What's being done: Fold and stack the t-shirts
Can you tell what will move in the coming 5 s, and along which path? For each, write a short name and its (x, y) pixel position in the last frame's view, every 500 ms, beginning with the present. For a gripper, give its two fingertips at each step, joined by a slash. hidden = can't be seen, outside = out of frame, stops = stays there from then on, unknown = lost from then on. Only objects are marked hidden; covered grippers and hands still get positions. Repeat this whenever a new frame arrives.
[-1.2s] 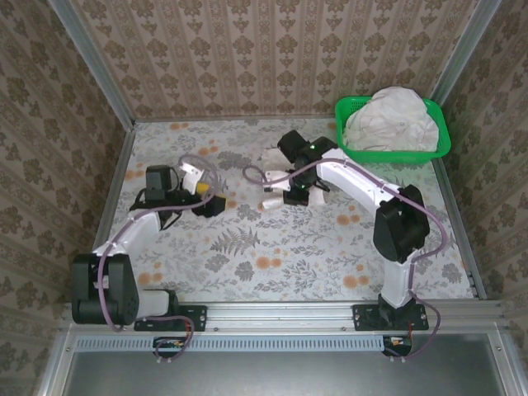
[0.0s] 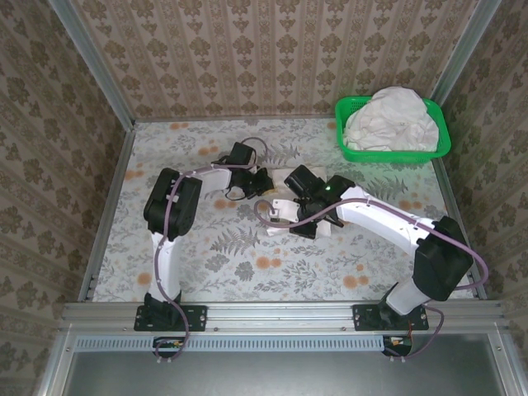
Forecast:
white t-shirt: (299, 201) (300, 201) (298, 197) (297, 195) stops
robot's left gripper: (273, 190)/(273, 190) (271, 197)/(271, 197) (271, 197)/(271, 197) (270, 197)/(270, 197) (266, 196)/(269, 194) (245, 180)/(260, 171) (279, 176)/(285, 172) (274, 192)/(282, 187) (268, 175)/(277, 169) (265, 182)/(273, 177) (219, 169)/(236, 160)
robot's right gripper: (293, 228)/(293, 228) (298, 213)/(298, 213) (292, 179)/(292, 178) (288, 175)/(288, 175) (284, 175)/(298, 155) (292, 165)/(315, 160) (299, 173)/(312, 177) (298, 166)/(310, 171) (292, 185)/(302, 185) (294, 198)/(306, 199) (265, 189)/(286, 180)

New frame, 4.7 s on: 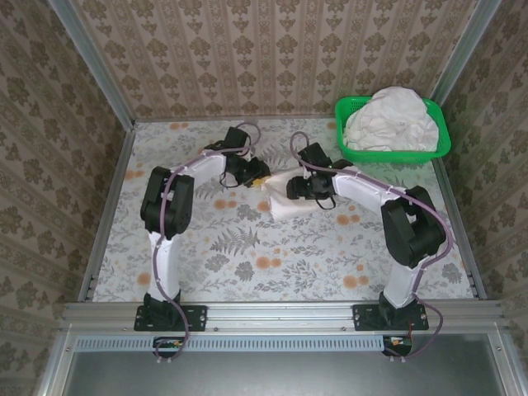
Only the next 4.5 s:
white t-shirt: (296, 192) (296, 192) (296, 192) (313, 190) (367, 195) (405, 196) (415, 197) stops
robot's left gripper: (262, 181)/(269, 177) (199, 168)/(219, 161) (183, 181)/(206, 190) (200, 185)/(221, 201) (224, 182)/(239, 202) (229, 177)/(244, 198) (187, 171)/(212, 182) (160, 184)/(188, 185) (164, 190)/(192, 191) (162, 189)/(190, 189)
robot's right gripper: (292, 194)/(309, 193) (260, 199)/(277, 188) (265, 203)/(277, 194) (285, 198)/(288, 196) (349, 196)/(351, 195) (380, 196)/(384, 195) (353, 175)/(383, 172) (357, 189)/(386, 190) (354, 185)/(383, 185) (354, 184)/(383, 184)

